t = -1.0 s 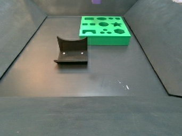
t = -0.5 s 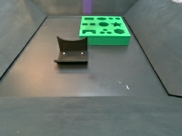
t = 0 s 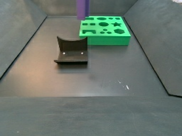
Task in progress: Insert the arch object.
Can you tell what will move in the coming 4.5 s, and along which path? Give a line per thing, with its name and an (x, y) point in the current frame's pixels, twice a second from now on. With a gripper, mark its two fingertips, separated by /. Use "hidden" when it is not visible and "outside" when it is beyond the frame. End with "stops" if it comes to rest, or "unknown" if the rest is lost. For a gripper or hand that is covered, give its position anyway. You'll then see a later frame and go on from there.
purple arch peg: (83, 6) (85, 8) (86, 10) (87, 12) (90, 13) (88, 15) (88, 15) (88, 19) (88, 23) (88, 25)
robot gripper: outside outside outside (93, 4)/(91, 1) (95, 6)/(94, 3) (93, 7)/(92, 4) (93, 8)/(92, 5) (93, 12)/(92, 9) (93, 17)/(92, 14) (93, 20)/(92, 16)

